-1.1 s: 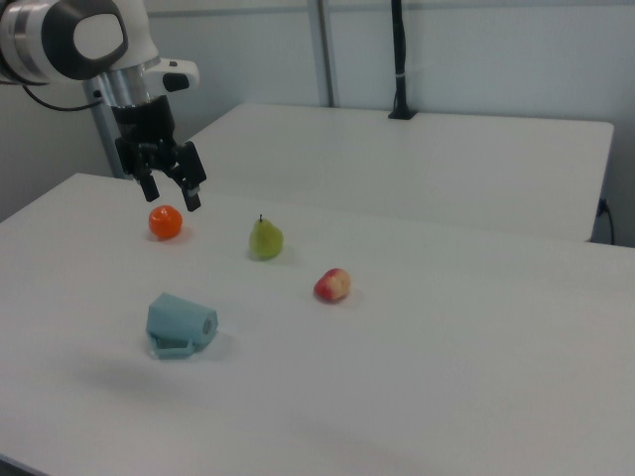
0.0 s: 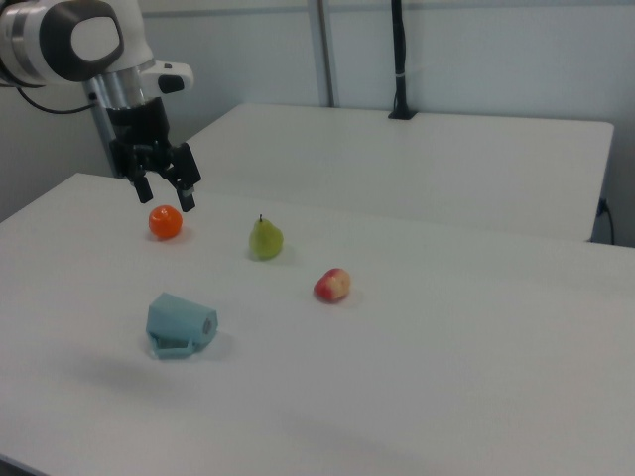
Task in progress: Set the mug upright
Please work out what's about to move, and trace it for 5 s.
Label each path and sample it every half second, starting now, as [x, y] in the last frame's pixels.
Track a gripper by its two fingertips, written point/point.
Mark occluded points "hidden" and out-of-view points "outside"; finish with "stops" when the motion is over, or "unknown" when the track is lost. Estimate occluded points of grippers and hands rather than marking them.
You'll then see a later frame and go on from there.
teal mug: [181, 324] [181, 324] [181, 324] [181, 324] [181, 324] [178, 319] [176, 312] [172, 302] [160, 278] [156, 269] [160, 281]
black robot gripper: [147, 201]/[189, 210] [83, 203]/[125, 204] [89, 232]/[124, 223] [115, 268]/[141, 251] [141, 305]/[158, 278] [155, 307]/[167, 285] [166, 299]/[174, 288] [173, 290]/[178, 286] [165, 266]/[170, 263] [164, 258]/[169, 256] [172, 271]/[178, 269]

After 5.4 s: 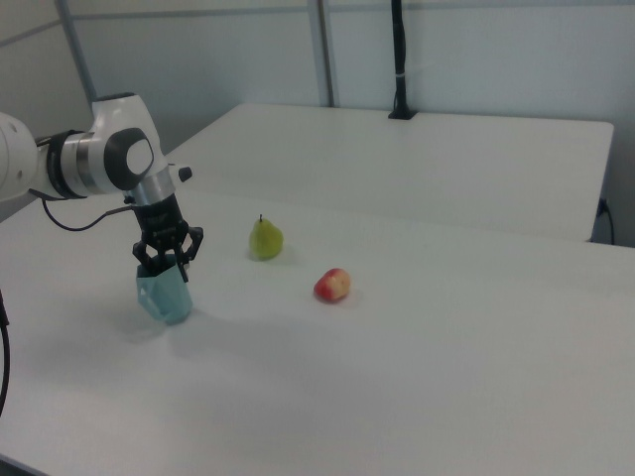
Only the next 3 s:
black robot gripper: [179, 282]/[186, 281] [176, 284]/[184, 283] [170, 275]/[187, 274] [159, 252]/[198, 249] [153, 228]/[199, 228] [148, 205]/[195, 210] [144, 187]/[192, 195]

